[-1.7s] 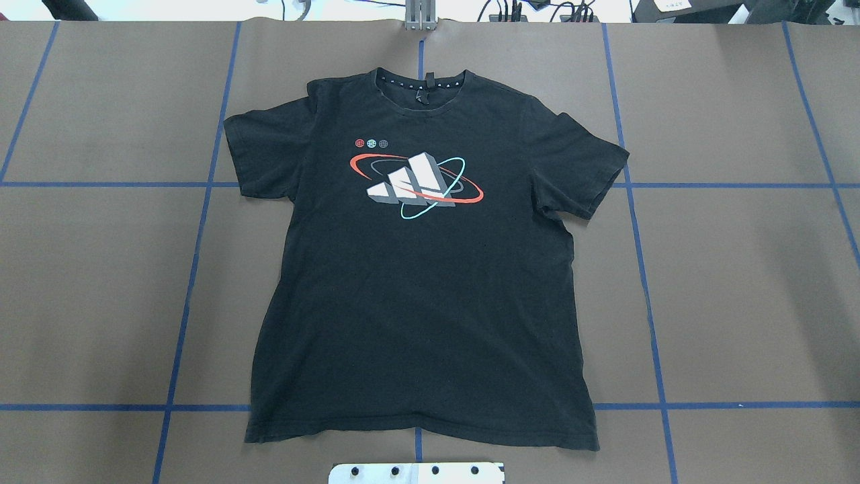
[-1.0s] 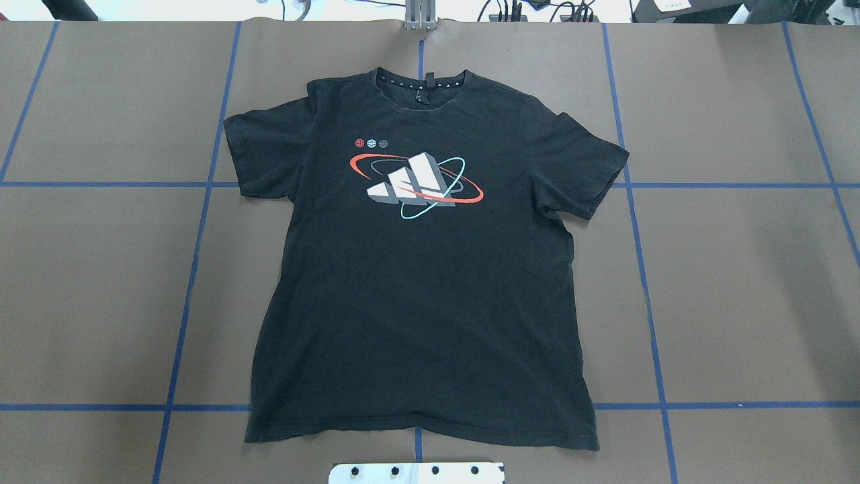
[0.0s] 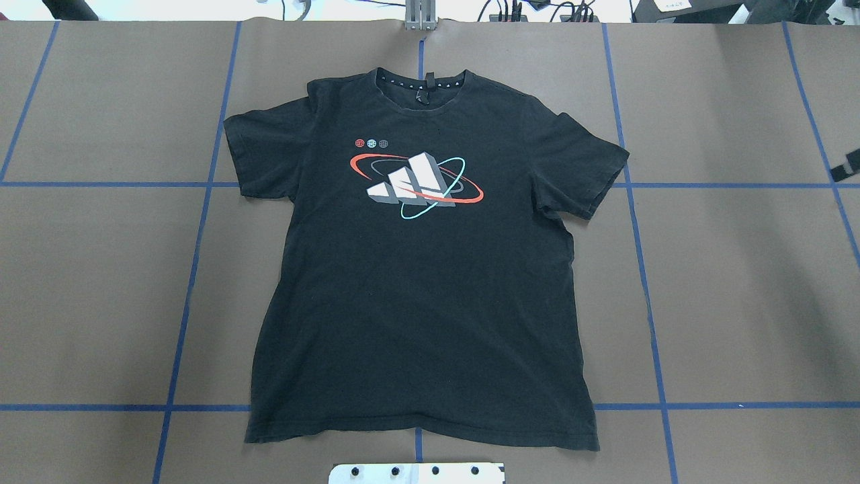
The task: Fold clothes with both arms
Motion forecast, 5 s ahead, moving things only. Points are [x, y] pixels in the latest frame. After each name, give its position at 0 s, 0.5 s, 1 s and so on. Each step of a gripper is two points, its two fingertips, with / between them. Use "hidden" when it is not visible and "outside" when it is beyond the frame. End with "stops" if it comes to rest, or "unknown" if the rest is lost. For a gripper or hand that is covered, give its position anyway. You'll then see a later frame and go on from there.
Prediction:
robot's right gripper: [833, 175]/outside [694, 121]/[740, 124] [625, 128]/[668, 136] [609, 141]/[650, 147] [606, 150]/[643, 154] [611, 151]/[645, 153] [622, 153]/[633, 154] [611, 144]/[611, 144] [552, 138]/[552, 138] [489, 135]/[489, 135] [473, 137]/[478, 138]

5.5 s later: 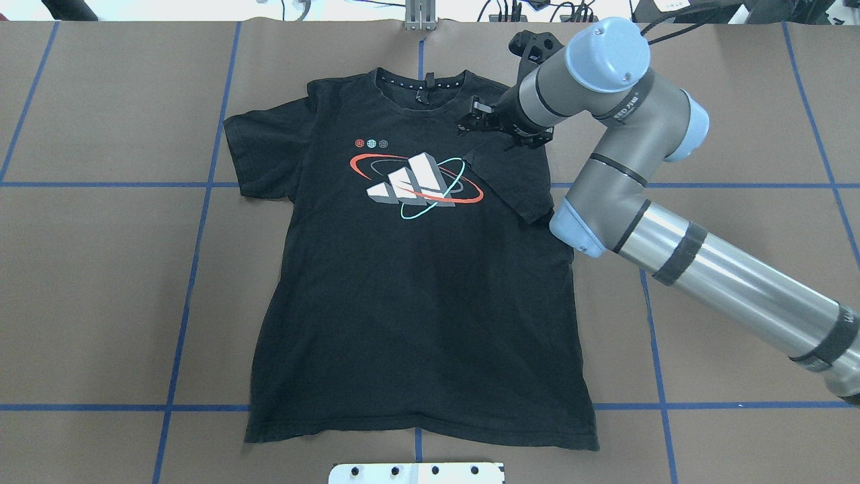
robot's left gripper: outside [54, 105]/[91, 114] [139, 106]/[169, 118] [194, 118]/[218, 124] [218, 121]/[234, 124] [224, 122]/[237, 124] [228, 122]/[233, 122] [244, 114]/[245, 114] [322, 111]/[322, 111] [361, 109]/[362, 108] [370, 108]/[370, 107]
robot's right gripper: [463, 135]/[502, 147] [502, 159]/[547, 174] [524, 175]/[568, 189] [521, 183]/[566, 196] [519, 189]/[563, 202] stops

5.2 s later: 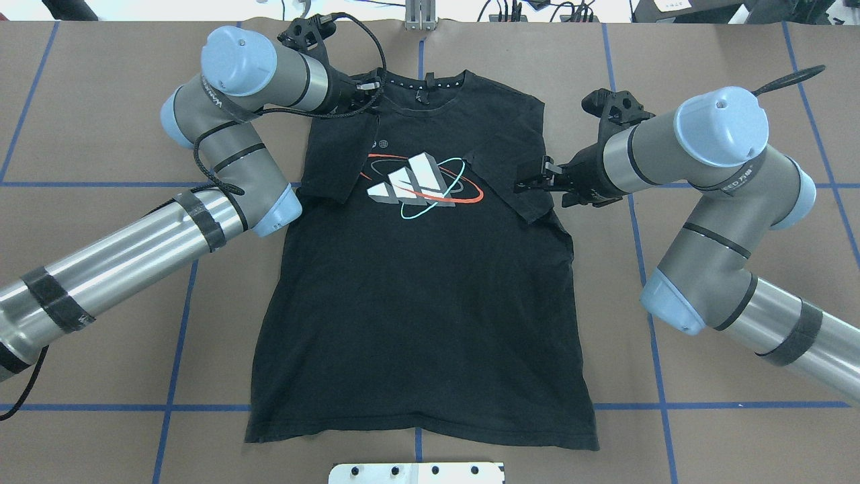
robot's left gripper: [377, 110]/[377, 110] [381, 120]/[391, 116] [339, 151]/[374, 138] [307, 175]/[342, 160] [301, 178]/[336, 162] [300, 178]/[335, 162] [298, 178]/[333, 162] [296, 178]/[330, 163] [292, 179]/[327, 159] [265, 213]/[303, 186] [237, 336]/[279, 310]
robot's right gripper: [517, 190]/[562, 202] [517, 186]/[562, 201] [507, 204]/[550, 232] [525, 294]/[570, 329] [563, 391]/[607, 428] [575, 419]/[616, 454] [578, 430]/[612, 458] [584, 438]/[602, 453] [591, 450]/[591, 450] [614, 455]/[614, 456] [617, 459]/[617, 459]

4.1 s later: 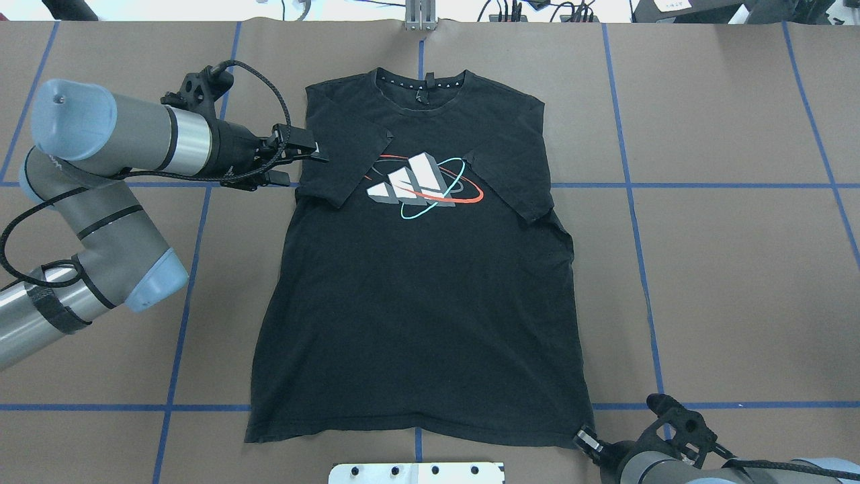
black printed T-shirt: [423, 268] [427, 271] [431, 274] [431, 274] [431, 274] [431, 274] [431, 274] [433, 282] [437, 297] [441, 313] [443, 318]
robot's left gripper: [289, 179]/[324, 157] [255, 233]/[295, 207] [238, 365]/[280, 338] [234, 443]/[275, 421] [239, 452]/[278, 432] [243, 452]/[279, 433] [256, 447]/[274, 438] [267, 433]/[267, 433] [270, 457]/[271, 456] outside outside
robot's right gripper: [594, 450]/[594, 450] [616, 457]/[616, 457] [617, 459]/[617, 459] [617, 459]/[617, 459] [617, 459]/[617, 460] [617, 459]/[618, 459] [617, 460]/[617, 460] [616, 459]/[617, 459] [632, 461]/[632, 461] [662, 480]/[663, 480] [685, 477]/[685, 477]

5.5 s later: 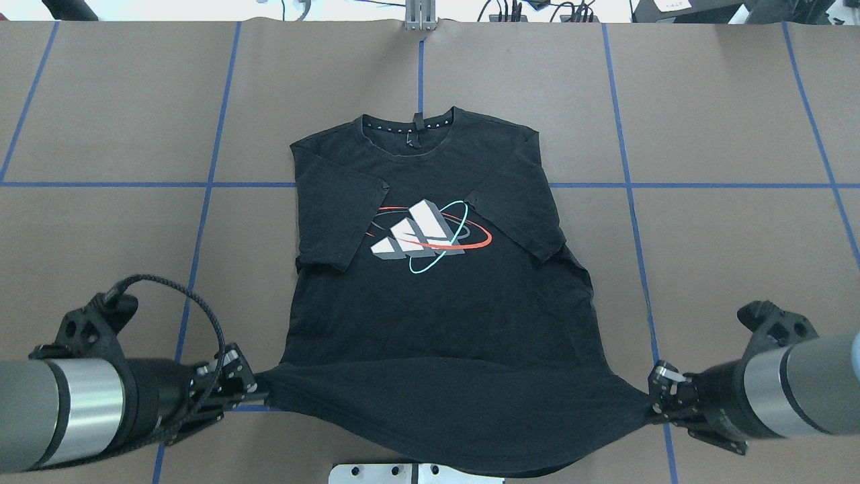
black printed T-shirt: [441, 304] [432, 256] [424, 236] [420, 222] [417, 213] [413, 208] [407, 201] [401, 194] stops
robot's left gripper: [263, 387]/[264, 387] [254, 277]/[255, 276] [251, 203]/[252, 203] [256, 170]/[257, 169] [266, 158]/[267, 158] [262, 150]/[262, 149] [261, 145]/[262, 144] [250, 134]/[250, 133] [239, 140]/[247, 129] stops
robot's right gripper: [653, 415]/[653, 415] [628, 298]/[629, 299] [610, 209]/[610, 209] [594, 175]/[595, 175] [580, 156]/[581, 156] [560, 138]/[560, 138] [541, 120]/[541, 120] [541, 118]/[541, 118] [528, 111]/[535, 115] [505, 105]/[536, 128] [533, 159]/[567, 187]

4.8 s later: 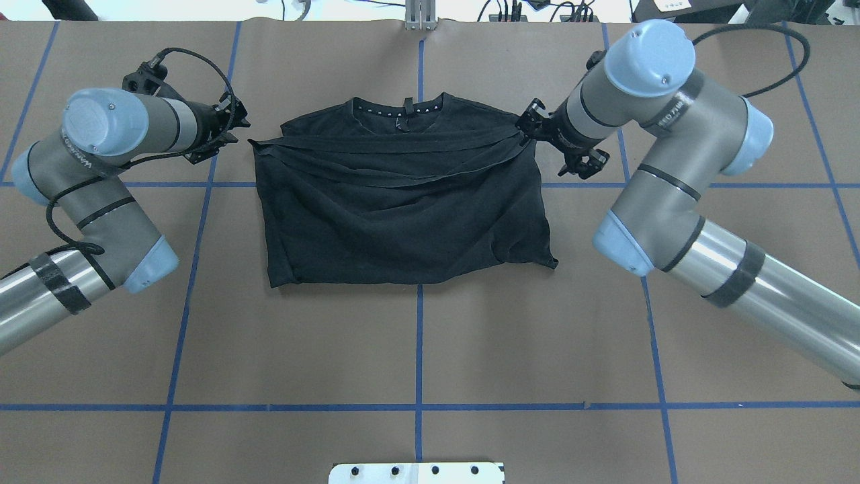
robot's right gripper: [525, 144]/[558, 169] [533, 183]/[567, 216] [535, 227]/[567, 259] [535, 259]/[565, 287] [535, 266]/[562, 290] [544, 265]/[544, 265] [547, 254]/[547, 254] [578, 294]/[578, 294] [573, 339]/[573, 339] [553, 259]/[559, 266] [551, 231]/[575, 260]

